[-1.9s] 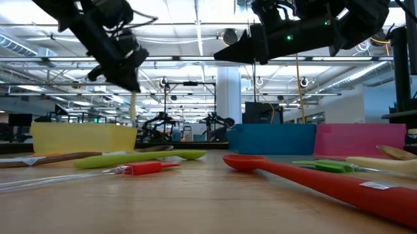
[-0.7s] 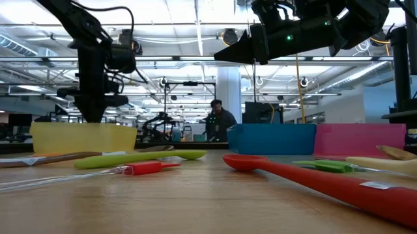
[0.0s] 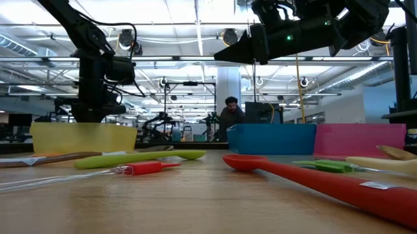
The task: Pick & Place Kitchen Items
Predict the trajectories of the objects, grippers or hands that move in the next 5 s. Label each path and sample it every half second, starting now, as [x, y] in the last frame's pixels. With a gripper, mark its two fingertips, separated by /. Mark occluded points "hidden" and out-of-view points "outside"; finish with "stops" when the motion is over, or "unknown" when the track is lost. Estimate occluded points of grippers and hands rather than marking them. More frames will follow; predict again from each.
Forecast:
cream-colored knife: [395, 165] [395, 165] [395, 165] [395, 165] [395, 165] [395, 165] [395, 165] [395, 165] [393, 165] [390, 165] [385, 165]
robot's left gripper: [85, 137]/[89, 138] [90, 136]/[94, 137] [94, 136]/[98, 136] [97, 136]/[101, 136] [100, 134]/[104, 135] [111, 122]/[114, 122] [145, 84]/[147, 83] [148, 79]/[151, 78] [149, 78]/[151, 77] [151, 74]/[153, 74] [153, 72]/[155, 72]
robot's right gripper: [216, 57]/[220, 57] [216, 57]/[220, 57] [216, 57]/[220, 57] [216, 57]/[220, 57] [216, 57]/[220, 57] [216, 57]/[220, 57] [216, 55]/[220, 55] [222, 64]/[224, 65] [276, 52]/[276, 62] [326, 127]/[330, 131] [328, 160]/[333, 161]

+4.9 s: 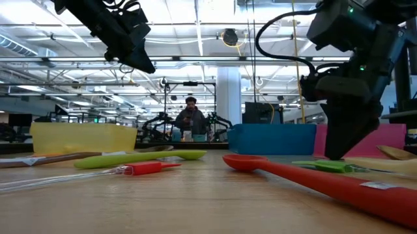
cream-colored knife: [388, 165] [371, 163] [350, 159] [329, 151] [292, 118] [269, 38] [260, 29] [250, 31] [245, 23] [236, 18] [222, 19]
robot's left gripper: [153, 72]/[155, 72] [153, 72]/[155, 72] [153, 73]/[155, 72] [153, 73]/[155, 72] [153, 73]/[155, 72] [159, 74]/[162, 73] [211, 53]/[213, 52] [222, 48]/[223, 46] [224, 29]/[228, 21] [225, 16]/[228, 7] [224, 23]/[227, 16]
robot's right gripper: [329, 157]/[334, 159] [310, 161]/[313, 162] [283, 163]/[283, 162] [265, 152]/[265, 152] [251, 111]/[251, 111] [236, 10]/[236, 10] outside outside outside outside outside

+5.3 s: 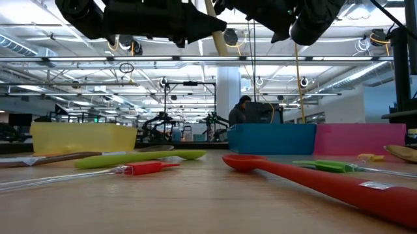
cream-colored knife: [213, 20] [209, 31] [188, 46] [145, 64] [109, 96] hidden hidden hidden hidden hidden hidden
robot's left gripper: [225, 28]/[226, 26] [221, 42]/[222, 41] [203, 47]/[205, 46] [145, 85]/[147, 85] [101, 112]/[104, 112] [71, 141]/[75, 141] [68, 142]/[75, 143] stops
robot's right gripper: outside outside [224, 5]/[220, 12] [259, 16]/[255, 21] [260, 19]/[255, 24] [259, 20]/[255, 25] [259, 23]/[255, 28] stops

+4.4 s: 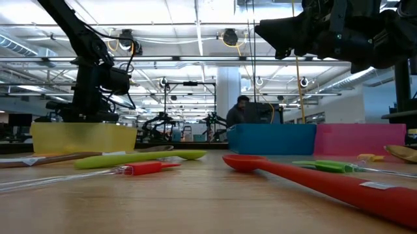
robot's left gripper: [71, 142]/[78, 143] [71, 142]/[78, 143] [71, 142]/[79, 143] [78, 139]/[85, 140] [124, 84]/[129, 82] [151, 61]/[153, 55] [178, 50]/[180, 46] [167, 89]/[170, 87] [129, 132]/[129, 130] [102, 137]/[104, 134] [98, 144]/[99, 142]
robot's right gripper: [259, 23]/[255, 28] [259, 23]/[255, 28] [259, 21]/[255, 23] [259, 24]/[255, 26] [259, 25]/[255, 28] [258, 36]/[254, 39] [258, 41]/[254, 44] stops

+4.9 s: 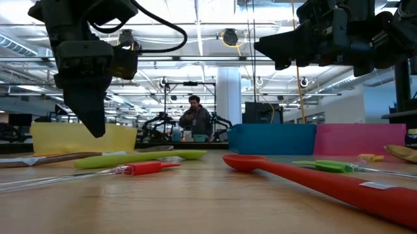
dark wooden spoon: [81, 155] [94, 153] [106, 152] [146, 127] [204, 86] [222, 52] [226, 34] [226, 36] [227, 37] [232, 39] [256, 60]
robot's left gripper: [100, 139]/[102, 136] [93, 160]/[94, 160] [100, 161]/[100, 162] [166, 132]/[167, 132] [208, 95]/[209, 94] [230, 37]/[231, 35] [230, 33]/[231, 31] [230, 34]/[231, 32] [229, 40]/[231, 38] [228, 47]/[230, 44] [227, 50]/[229, 47]
robot's right gripper: [259, 40]/[254, 45] [259, 41]/[254, 45] [259, 40]/[254, 44] [259, 38]/[254, 42] [258, 40]/[254, 43] [251, 52]/[251, 56] [220, 48]/[219, 52] [208, 50]/[209, 53] [208, 57]/[208, 58] [214, 53]/[214, 55] [251, 77]/[252, 77]

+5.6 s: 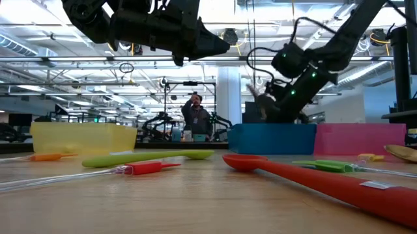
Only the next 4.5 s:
dark wooden spoon: [266, 110] [264, 129] hidden hidden hidden hidden hidden hidden hidden hidden
pink plastic bin: [360, 140] [356, 139] [353, 139] [351, 140] stops
robot's left gripper: [227, 50]/[229, 47] [227, 50]/[229, 48] [227, 51]/[229, 49] [226, 55]/[228, 53] [225, 61]/[227, 59] [219, 80]/[221, 78] [192, 119]/[194, 116] [171, 128]/[172, 126] [166, 135]/[168, 132] [162, 134]/[164, 130]
robot's right gripper: [264, 131]/[266, 131] [264, 140]/[266, 141] [261, 138]/[264, 138] [256, 133]/[260, 134] [246, 120]/[251, 122] [234, 93]/[237, 96] [229, 86]/[231, 88] [226, 77]/[227, 78] [222, 61]/[224, 61] [222, 58]/[224, 59]

